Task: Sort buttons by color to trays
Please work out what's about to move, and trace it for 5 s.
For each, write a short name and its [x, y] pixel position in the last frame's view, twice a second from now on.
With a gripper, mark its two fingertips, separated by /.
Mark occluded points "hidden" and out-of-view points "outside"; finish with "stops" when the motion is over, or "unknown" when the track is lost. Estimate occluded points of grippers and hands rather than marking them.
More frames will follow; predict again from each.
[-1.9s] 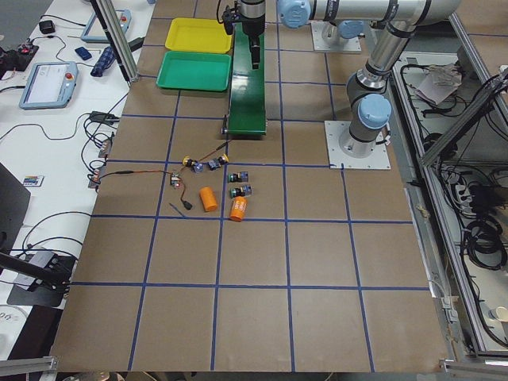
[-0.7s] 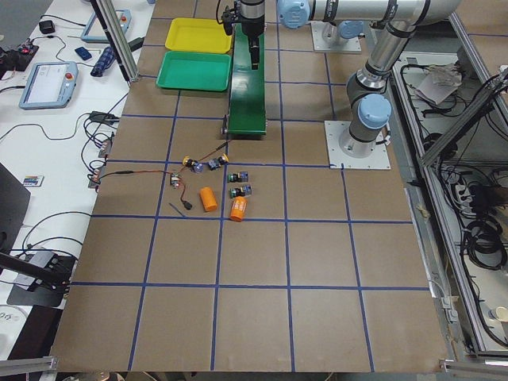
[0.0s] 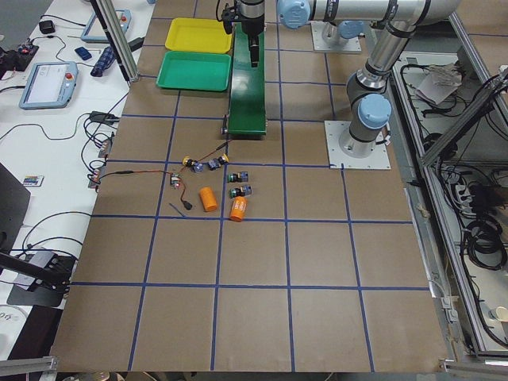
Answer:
robot's left gripper: [255, 67]/[253, 50] [254, 68]/[252, 51] [252, 76]/[248, 59] [240, 101]/[234, 83] [221, 145]/[215, 125] [210, 185]/[205, 165] [206, 199]/[202, 179] [208, 208]/[205, 189] stops

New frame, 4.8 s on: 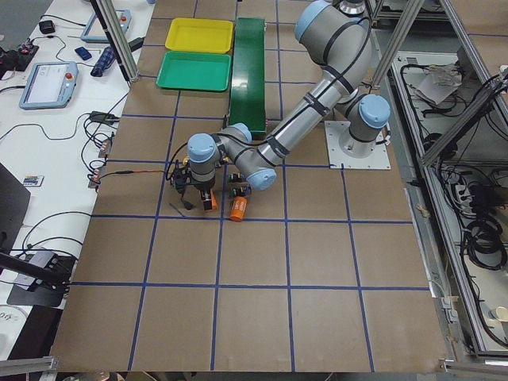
plain orange cylinder: [208, 199] [207, 197] [207, 194] [206, 191] [203, 152] [216, 125] [230, 119] [240, 115] [244, 116] [246, 115] [246, 112]
robot's left gripper: [208, 207]/[204, 188] [209, 208]/[205, 188] [209, 209]/[206, 189] [207, 202]/[204, 183] [204, 156]/[204, 138] [223, 127]/[224, 110] [236, 124]/[238, 108] [241, 124]/[243, 108] [246, 125]/[247, 108] [246, 114]/[247, 97] [238, 128]/[237, 110]
robot's right gripper: [240, 2]/outside [240, 2]/outside [240, 2]/outside [240, 2]/outside [241, 3]/outside [236, 0]/outside outside outside outside stops

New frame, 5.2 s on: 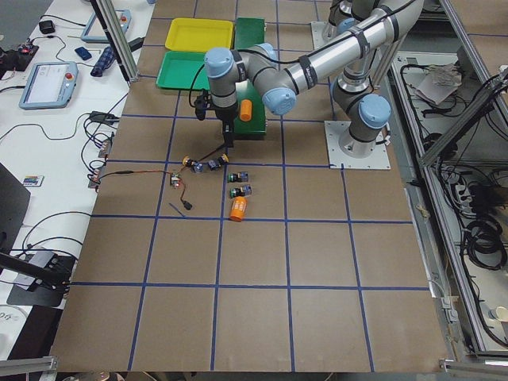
plain orange cylinder: [246, 110] [246, 107] [246, 105] [246, 102] [246, 99] [246, 97] [247, 94] [247, 92] [247, 89] [247, 86] [247, 83]
orange cylinder with white text: [237, 209] [237, 209] [237, 209] [237, 209] [237, 209] [237, 209] [237, 209] [237, 209] [237, 208] [237, 206] [237, 192]
robot's left gripper: [233, 145]/[233, 126] [227, 180]/[231, 161] [227, 202]/[234, 182] [230, 213]/[237, 192] [231, 214]/[237, 193] [232, 215]/[238, 195] [234, 217]/[239, 196] [234, 218]/[240, 197] [235, 219]/[241, 198] [237, 219]/[242, 200] [232, 205]/[236, 186]

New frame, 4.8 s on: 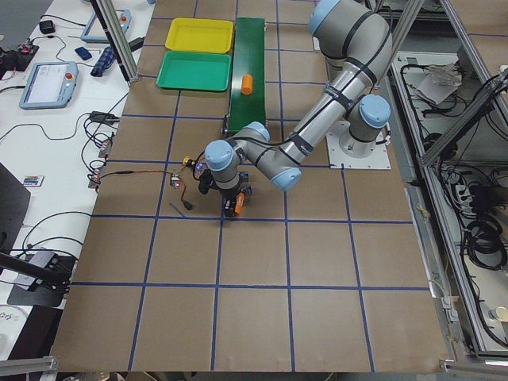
plain orange cylinder: [247, 84] [247, 82] [247, 80] [247, 77] [247, 75] [248, 72] [248, 70] [248, 68] [248, 65] [248, 62] [248, 60]
orange cylinder with white text: [237, 204] [237, 170] [238, 137] [240, 112] [243, 114] [245, 115] [246, 114] [246, 113] [247, 113] hidden hidden
robot's left gripper: [234, 215]/[239, 196] [228, 176]/[231, 156] [233, 133]/[233, 116] [246, 121]/[244, 105] [248, 123]/[247, 108] [247, 125]/[247, 109] [248, 125]/[248, 107] [244, 117]/[244, 100] [237, 144]/[237, 125] [232, 189]/[233, 168] [236, 203]/[237, 184]

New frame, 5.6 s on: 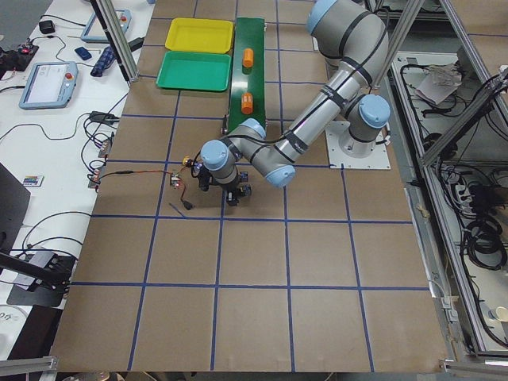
plain orange cylinder: [248, 57] [248, 55] [248, 53] hidden hidden hidden hidden [248, 42] hidden hidden hidden
orange cylinder with white text: [247, 103] [247, 100] [248, 97] [248, 95] [248, 93] [248, 91] [248, 88] [248, 86] [248, 84] [248, 81] [248, 79]
green push button: [240, 191] [239, 191] [237, 191] [237, 165] [238, 133] [239, 112] [241, 114] [243, 116] [243, 116] [243, 114] [244, 111]
robot's left gripper: [237, 201]/[237, 183] [240, 202]/[240, 186] [238, 197]/[238, 189] [228, 177]/[229, 170] [232, 132]/[231, 125] [241, 116]/[241, 110] [244, 123]/[244, 118] [245, 122]/[245, 115] [243, 120]/[244, 103] [240, 144]/[238, 126] [238, 174]/[238, 155]

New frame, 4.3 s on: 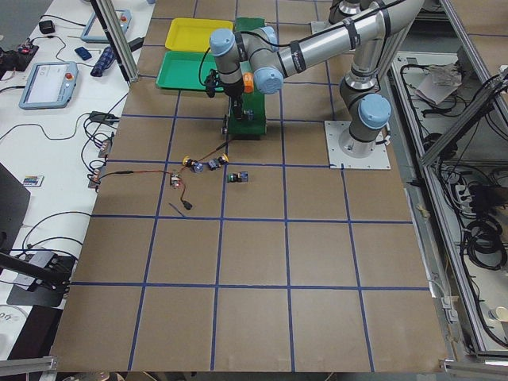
plain orange cylinder: hidden hidden hidden [249, 34] [249, 32] [249, 30] [249, 28] [249, 26] stops
orange cylinder with white text: [248, 83] [248, 80] [248, 77] [248, 75] hidden hidden hidden hidden hidden hidden [248, 60]
green push button: [243, 115] [243, 112] [244, 109] [245, 107] [245, 104] [245, 101] hidden hidden hidden hidden hidden
green push button: [238, 177] [238, 177] [238, 177] [237, 173] [234, 157] [231, 142] [233, 132] [237, 125] [240, 120] [243, 120] [245, 121]
robot's left gripper: [240, 125]/[240, 108] [237, 161]/[236, 143] [241, 184]/[240, 165] [242, 186]/[241, 168] [241, 181]/[240, 173] [233, 154]/[233, 147] [240, 125]/[241, 118] [245, 125]/[246, 119] [243, 124]/[244, 118] [248, 125]/[248, 118] [246, 124]/[247, 106]

